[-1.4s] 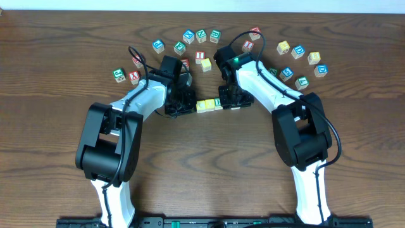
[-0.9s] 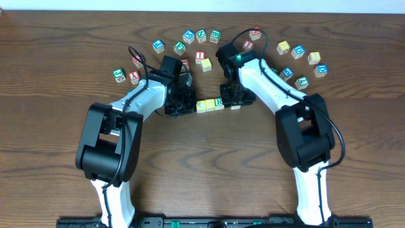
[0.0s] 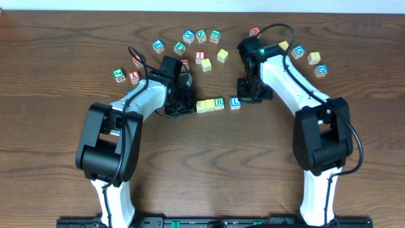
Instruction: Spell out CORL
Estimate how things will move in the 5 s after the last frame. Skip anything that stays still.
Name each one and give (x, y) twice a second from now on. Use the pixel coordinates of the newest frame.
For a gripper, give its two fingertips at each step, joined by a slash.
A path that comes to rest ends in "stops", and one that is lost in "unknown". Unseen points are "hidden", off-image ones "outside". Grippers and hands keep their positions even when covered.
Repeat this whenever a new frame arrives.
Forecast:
robot's right gripper: (250, 101)/(250, 101) (244, 107)/(244, 107) (237, 105)/(237, 105) (234, 102)/(235, 102) (234, 102)/(234, 102) (236, 100)/(236, 100) (232, 85)/(232, 85) (230, 87)/(230, 87) (226, 93)/(226, 93) stops

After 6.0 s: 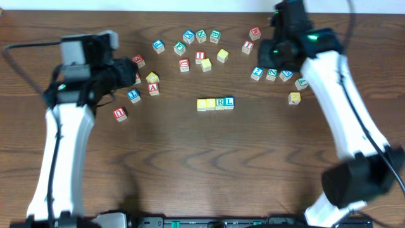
robot's left gripper: (127, 67)/(137, 66) (107, 69)/(137, 63) (107, 69)/(137, 63) (107, 69)/(137, 63) (107, 69)/(137, 63) (107, 69)/(137, 63) (107, 70)/(137, 63) (102, 75)/(134, 69) (82, 115)/(119, 111) (86, 132)/(121, 127) (86, 133)/(122, 129)
robot's right gripper: (259, 57)/(270, 59) (293, 71)/(334, 75) (308, 91)/(353, 95) (317, 74)/(360, 78) (308, 114)/(347, 114) (290, 129)/(324, 126) (287, 130)/(320, 127) stops

